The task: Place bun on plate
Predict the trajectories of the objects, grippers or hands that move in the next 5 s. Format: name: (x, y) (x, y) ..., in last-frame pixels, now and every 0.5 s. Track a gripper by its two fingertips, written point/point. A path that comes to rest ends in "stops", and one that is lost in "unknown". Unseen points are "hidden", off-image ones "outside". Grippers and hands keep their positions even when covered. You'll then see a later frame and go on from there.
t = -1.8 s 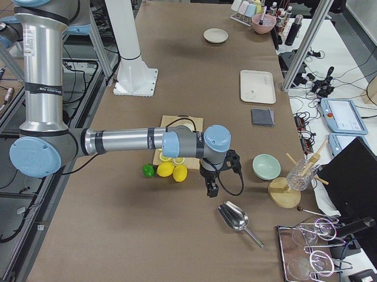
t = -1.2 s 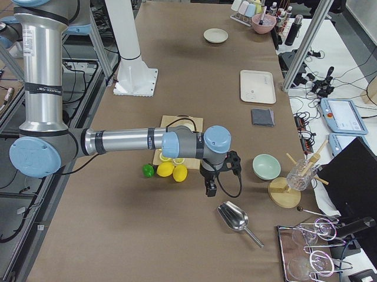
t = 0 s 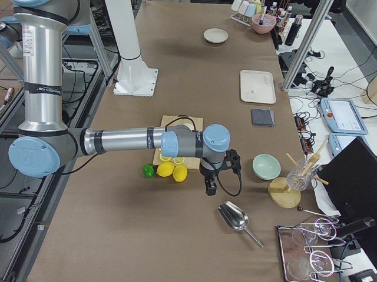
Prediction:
robot's left gripper: outside outside outside outside (210, 3)/(207, 6) (213, 17)/(210, 19) (216, 20)/(213, 24) (217, 24)/(214, 28) (216, 27)/(214, 31) (215, 29)/(213, 32) (214, 31)/(213, 32)

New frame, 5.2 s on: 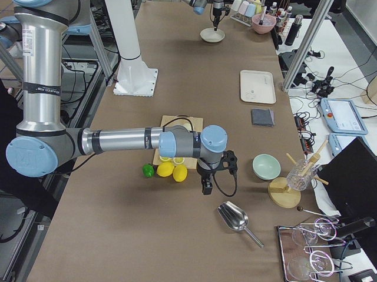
round cream plate: (213, 35) (213, 41) (212, 49) (207, 68) (204, 79) (204, 82) stops
small pale bun: (188, 127) (188, 127) (188, 127) (188, 127) (188, 127) (188, 127) (188, 127) (190, 122) (206, 102) (209, 89) (205, 84)
robot's left gripper: (214, 31)/(214, 31) (216, 32)/(215, 32) (210, 51)/(210, 51) (205, 68)/(205, 68) (204, 72)/(204, 72) (204, 74)/(204, 74) (206, 73)/(206, 75) (207, 70)/(207, 74) (210, 58)/(210, 62) (209, 35)/(208, 39) (211, 26)/(209, 29)
robot's right gripper: (203, 170)/(206, 189) (207, 142)/(208, 159) (202, 116)/(202, 131) (197, 116)/(196, 129) (193, 118)/(192, 130) (191, 123)/(190, 134) (189, 126)/(188, 133) (189, 125)/(189, 129) (205, 106)/(206, 110) (210, 87)/(210, 91) (205, 84)/(206, 87)

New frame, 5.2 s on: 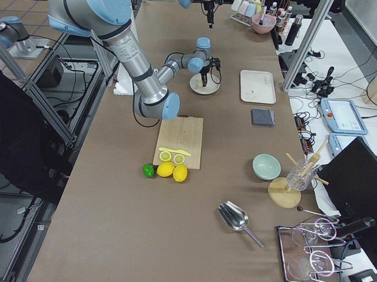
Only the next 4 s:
robot's left gripper: (211, 25)/(209, 29) (211, 25)/(209, 28) (210, 24)/(209, 28) (211, 16)/(208, 20) (204, 10)/(202, 13) (202, 8)/(200, 12) (200, 7)/(200, 10) stops
robot's right gripper: (203, 83)/(204, 87) (203, 80)/(205, 88) (207, 76)/(208, 85) (213, 96)/(217, 108) (219, 135)/(225, 149) (223, 171)/(230, 188) (217, 182)/(224, 201) (215, 183)/(222, 202) (214, 185)/(221, 204)

